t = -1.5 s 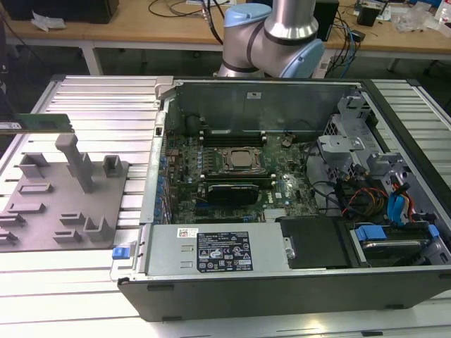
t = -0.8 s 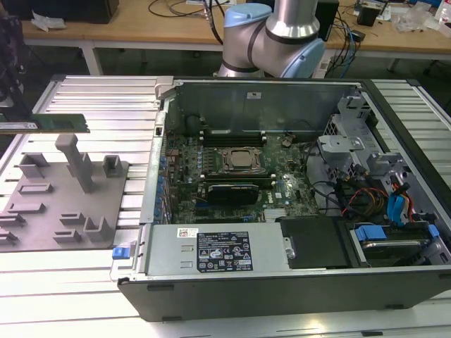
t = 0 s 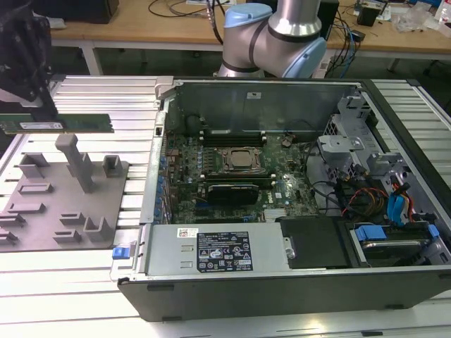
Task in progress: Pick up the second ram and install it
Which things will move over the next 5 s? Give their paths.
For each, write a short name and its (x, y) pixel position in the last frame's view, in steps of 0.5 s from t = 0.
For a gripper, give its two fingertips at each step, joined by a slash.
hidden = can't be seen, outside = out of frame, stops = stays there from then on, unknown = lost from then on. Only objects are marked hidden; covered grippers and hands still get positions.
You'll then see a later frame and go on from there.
green RAM stick: (55, 123) (77, 123) (100, 123) (122, 123) (151, 123) (182, 123) (203, 123) (225, 124) (244, 123) (245, 120) (248, 119)
gripper: (56, 124)/(56, 124) (78, 124)/(78, 124) (103, 124)/(103, 124) (125, 123)/(125, 123) (157, 123)/(157, 123) (180, 123)/(180, 123) (200, 123)/(200, 123) (227, 123)/(227, 123) (241, 123)/(241, 123) (241, 118)/(241, 118) (244, 120)/(244, 120)

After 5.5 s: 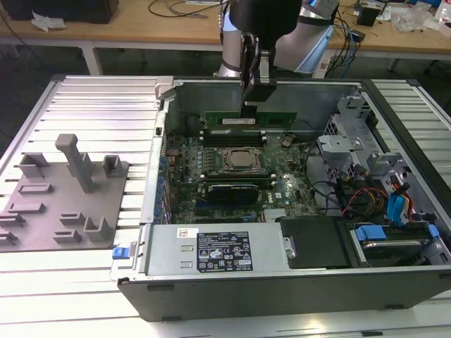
green RAM stick: (250, 120) (249, 120) (248, 121) (246, 122) (245, 123) (245, 123) (245, 123) (245, 124) (244, 128) (243, 132) (242, 136)
gripper: (246, 120)/(246, 120) (245, 122)/(245, 122) (243, 121)/(243, 121) (241, 122)/(241, 122) (240, 124)/(240, 124) (240, 124)/(240, 124) (240, 124)/(240, 124) (240, 125)/(240, 125) (239, 130)/(239, 130) (239, 134)/(239, 134) (238, 139)/(238, 139)

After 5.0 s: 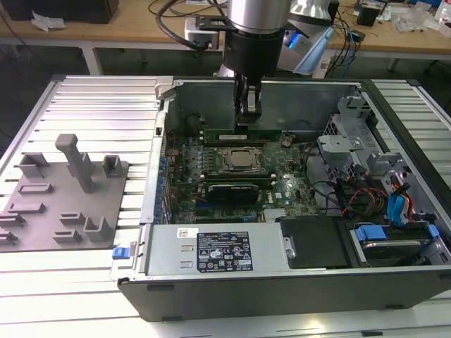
green RAM stick: (242, 136) (242, 142) (241, 145) (241, 148) (240, 151) (239, 156) (238, 160) (238, 163) (238, 166) (238, 168) (238, 171)
gripper: (238, 139)/(238, 139) (237, 145)/(237, 145) (237, 148)/(237, 148) (236, 151)/(236, 151) (236, 154)/(236, 154) (235, 159)/(235, 159) (234, 164)/(234, 164) (235, 167)/(235, 167) (234, 170)/(234, 170) (234, 173)/(234, 173) (234, 175)/(234, 175)

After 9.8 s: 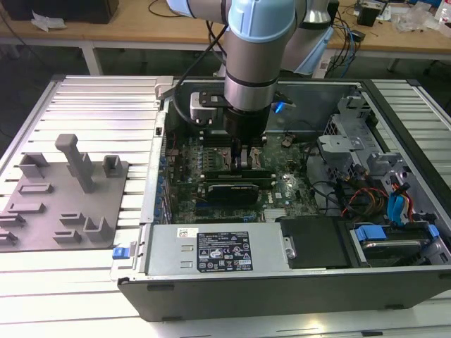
gripper: (234, 179)/(234, 179) (234, 176)/(234, 178) (235, 163)/(236, 166) (236, 162)/(236, 162) (242, 162)/(242, 162) (247, 162)/(247, 162) (247, 162)/(247, 162) (247, 162)/(247, 162) (252, 162)/(252, 162) (267, 163)/(267, 163) (268, 168)/(268, 168)

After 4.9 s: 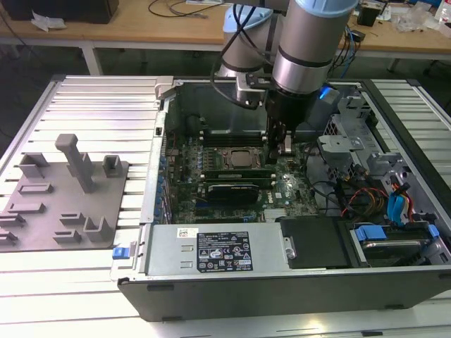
gripper: (268, 168)/(268, 168) (268, 171)/(268, 171) (267, 172)/(267, 172) (266, 174)/(266, 174) (266, 175)/(266, 175) (266, 175)/(266, 175) (268, 168)/(268, 168) (252, 168)/(252, 168) (237, 168)/(237, 168) (227, 169)/(227, 169) (225, 173)/(225, 173)

